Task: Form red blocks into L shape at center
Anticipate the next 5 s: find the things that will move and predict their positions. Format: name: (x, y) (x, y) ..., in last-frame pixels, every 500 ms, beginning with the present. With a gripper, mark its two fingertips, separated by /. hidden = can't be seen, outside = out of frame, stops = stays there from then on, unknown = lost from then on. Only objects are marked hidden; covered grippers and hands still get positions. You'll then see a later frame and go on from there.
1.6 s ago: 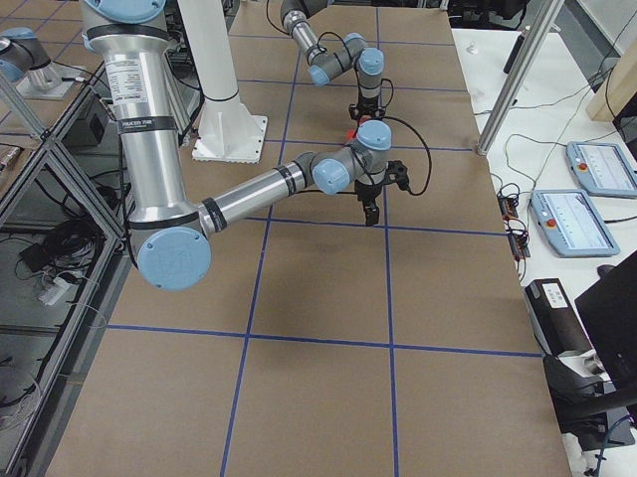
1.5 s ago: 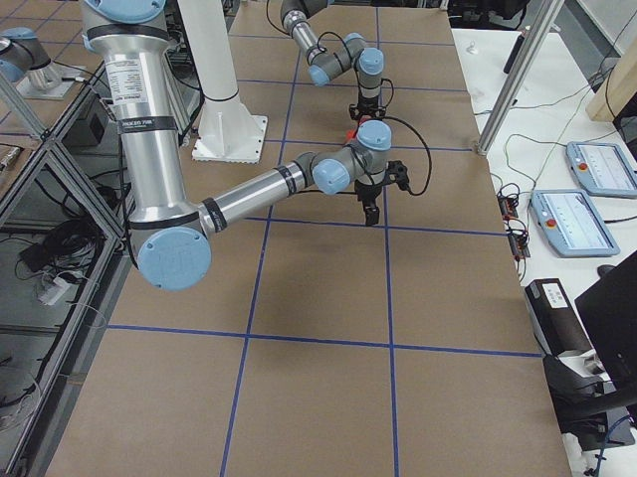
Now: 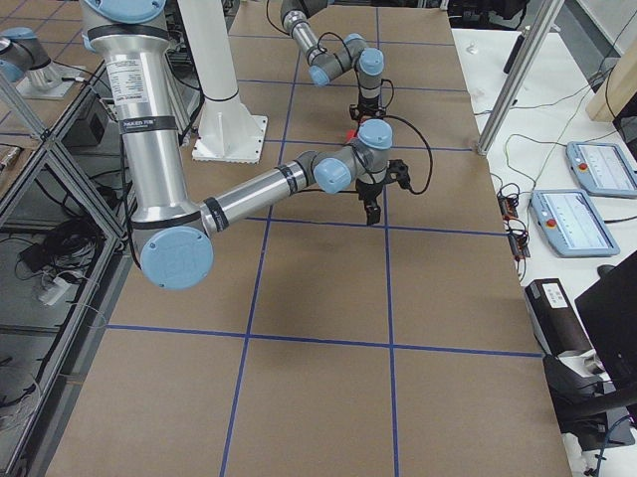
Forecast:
robot's left gripper: (359, 127)/(372, 128) (359, 127)/(372, 128) (355, 126)/(376, 128) (356, 124)/(377, 126) (361, 109)/(382, 112) (358, 81)/(374, 89) (357, 48)/(365, 60) (369, 11)/(367, 24) (371, 2)/(367, 13) outside/(359, 9) outside/(358, 1)
robot's right gripper: (362, 200)/(370, 223) (362, 200)/(370, 223) (362, 200)/(370, 223) (363, 198)/(371, 221) (369, 191)/(378, 214) (373, 193)/(383, 215) (384, 215)/(391, 238) (396, 235)/(401, 262) (394, 273)/(396, 305) (377, 288)/(376, 323) (376, 290)/(374, 326)

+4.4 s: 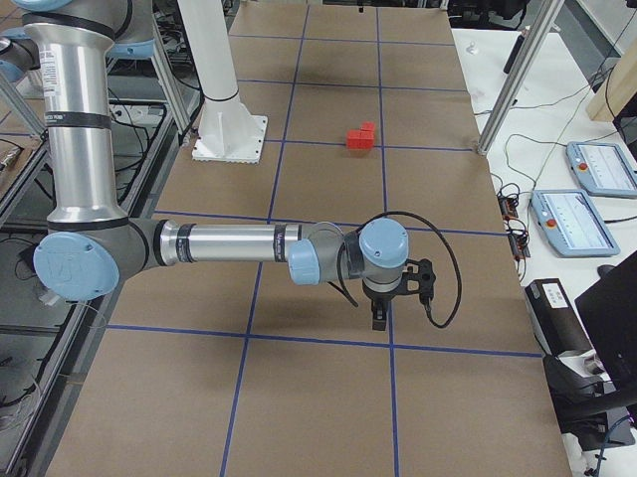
robot's left gripper: (363, 2)/(359, 12) outside/(359, 3) outside/(357, 0) outside/(357, 0) outside/(357, 0) outside/(357, 1) outside/(357, 1) outside stops
robot's right gripper: (379, 286)/(379, 321) (376, 290)/(375, 326) (374, 291)/(373, 326) (365, 288)/(362, 324) (356, 288)/(351, 323) stops

